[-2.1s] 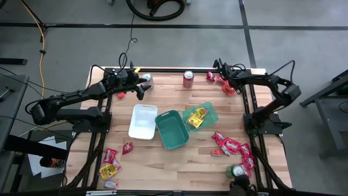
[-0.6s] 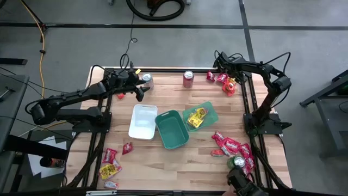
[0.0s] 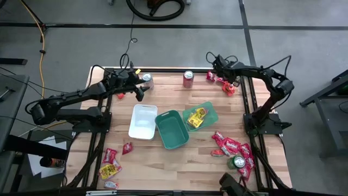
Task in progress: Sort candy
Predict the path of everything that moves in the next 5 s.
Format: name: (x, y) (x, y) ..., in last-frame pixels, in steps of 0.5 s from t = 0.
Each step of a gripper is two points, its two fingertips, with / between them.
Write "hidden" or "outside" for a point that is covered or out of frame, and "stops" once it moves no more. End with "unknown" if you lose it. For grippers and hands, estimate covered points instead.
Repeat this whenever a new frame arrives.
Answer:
yellow candy packet: (235, 81) (238, 80) hidden hidden hidden (210, 90) (210, 90) hidden hidden (195, 114) (198, 113)
red candy packet: (222, 79) (224, 80) (224, 80) (222, 80) (212, 84) (199, 89) stops
small red candy packet: (210, 76) (210, 76) (210, 76) (210, 76) (207, 76) (204, 76) stops
orange candy packet: (228, 89) (229, 90) (229, 90) (229, 90) (226, 92) (222, 95) stops
robot's left gripper: (145, 82)/(149, 87) (145, 82)/(149, 87) (145, 82)/(149, 87) (147, 86)/(150, 91) (148, 88)/(151, 93) (148, 88)/(152, 93) (151, 84)/(154, 88) (156, 79)/(158, 82) (155, 74)/(156, 76) (155, 78)/(155, 81) (156, 88)/(154, 91)
robot's right gripper: (222, 77)/(227, 80) (228, 75)/(232, 80) (235, 80)/(238, 85) (233, 81)/(236, 86) (223, 84)/(228, 88) (212, 91)/(218, 92) (208, 89)/(214, 88) (210, 90)/(212, 89) (200, 85)/(200, 85) (198, 114)/(198, 114) (197, 116)/(200, 113)

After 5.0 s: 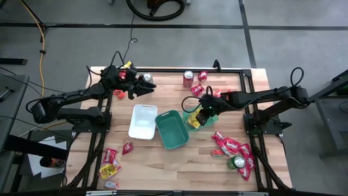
yellow and pink candy packet: (113, 169) (113, 169) (113, 169) (113, 169) (113, 169) (114, 169) (121, 164) (143, 147) (172, 125) (192, 114) (196, 118)
robot's left gripper: (156, 88)/(154, 91) (158, 96)/(153, 100) (138, 135)/(137, 141) (118, 162)/(117, 170) (112, 163)/(113, 170) (113, 162)/(113, 169) (116, 171)/(116, 171) (143, 122)/(143, 122) (170, 111)/(170, 111) (196, 112)/(196, 112) (194, 109)/(195, 115)
robot's right gripper: (197, 116)/(200, 113) (197, 113)/(200, 107) (199, 100)/(203, 94) (199, 100)/(203, 94) (199, 100)/(203, 94) (199, 99)/(203, 93) (200, 98)/(203, 92) (192, 101)/(193, 95) (188, 104)/(188, 99) (189, 95)/(188, 89) (189, 95)/(188, 89)

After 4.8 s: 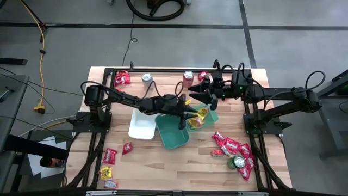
yellow candy packet: (105, 173) (105, 173) (105, 173) hidden hidden hidden (141, 145) (179, 112) (187, 116) (192, 117) (191, 115)
robot's left gripper: (197, 113)/(197, 116) (179, 106)/(179, 114) (138, 139)/(137, 144) (110, 168)/(109, 175) (108, 167)/(108, 174) (107, 170)/(107, 171) (145, 133)/(145, 133) (182, 110)/(182, 110) (195, 111)/(195, 112) (196, 107)/(198, 115) (193, 110)/(194, 117)
robot's right gripper: (189, 95)/(188, 89) (189, 95)/(188, 89) (189, 97)/(188, 90) (188, 95)/(189, 88) (189, 95)/(190, 88) (189, 96)/(190, 89) (189, 95)/(190, 89) (189, 88)/(189, 82) stops

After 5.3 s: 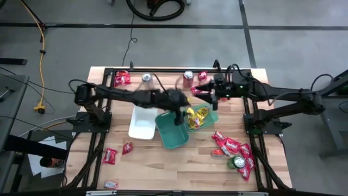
red candy packet: (219, 139) (219, 139) (219, 139) (219, 140) (210, 135) (189, 125) (172, 129) (167, 126) stops
robot's left gripper: (189, 104)/(190, 112) (158, 83)/(160, 91) (146, 85)/(148, 91) (146, 85)/(148, 91) (146, 85)/(148, 90) (145, 83)/(148, 89) (145, 83)/(148, 89) (145, 83)/(148, 89) (146, 82)/(149, 87) (131, 67)/(138, 71) (124, 77)/(131, 79)
robot's right gripper: (195, 96)/(196, 89) (206, 110)/(208, 104) (224, 137)/(229, 132) (217, 138)/(222, 133) (216, 137)/(216, 137) (188, 121)/(188, 121) (173, 128)/(173, 125) (177, 120)/(178, 113) (196, 108)/(199, 102) (200, 100)/(203, 94) (200, 100)/(203, 94)

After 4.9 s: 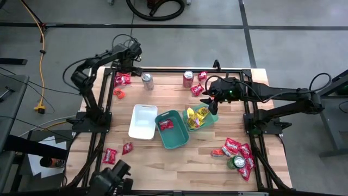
red candy packet: (124, 79) (125, 81) (128, 74) (143, 76) (164, 103) (172, 130) (176, 141) stops
red candy packet: (197, 90) (197, 90) (197, 90) (197, 90) (197, 90) (197, 90) (197, 90) (197, 90) (197, 90) (189, 102) (180, 118)
robot's left gripper: (124, 75)/(131, 77) (124, 80)/(130, 82) (129, 77)/(129, 77) (143, 64)/(143, 64) (168, 111)/(168, 111) (169, 128)/(169, 130) (172, 115)/(172, 122) (158, 91)/(160, 98) (158, 90)/(160, 98) (157, 91)/(159, 99) (155, 89)/(157, 97)
robot's right gripper: (200, 100)/(202, 94) (201, 97)/(204, 91) (201, 96)/(204, 90) (201, 90)/(204, 84) (198, 100)/(200, 95) (196, 111)/(197, 106) (197, 103)/(200, 99) (202, 88)/(207, 86) (198, 89)/(202, 87) (198, 90)/(199, 89) (184, 110)/(184, 109)

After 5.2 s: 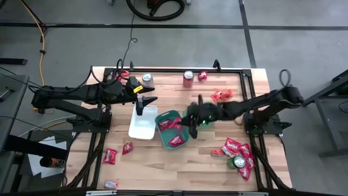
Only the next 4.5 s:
red candy packet: (176, 124) (173, 128) (170, 132) (169, 134) stops
red candy packet: (127, 148) (127, 148) (127, 148) (127, 148) (127, 148) (133, 147) (156, 132) (172, 126) (176, 131) (176, 131)
robot's left gripper: (155, 89)/(157, 97) (152, 90)/(154, 98) (140, 115)/(143, 122) (122, 146)/(123, 154) (124, 144)/(126, 150) (125, 154)/(125, 155) (160, 123)/(160, 123) (170, 126)/(171, 129) (170, 122)/(170, 129) (158, 90)/(159, 98)
robot's right gripper: (178, 123)/(178, 123) (173, 132)/(173, 126) (192, 122)/(193, 113) (204, 114)/(207, 106) (204, 113)/(207, 105) (204, 113)/(207, 105) (195, 112)/(198, 104) (191, 113)/(194, 104) (196, 110)/(198, 102) (220, 130)/(223, 124)

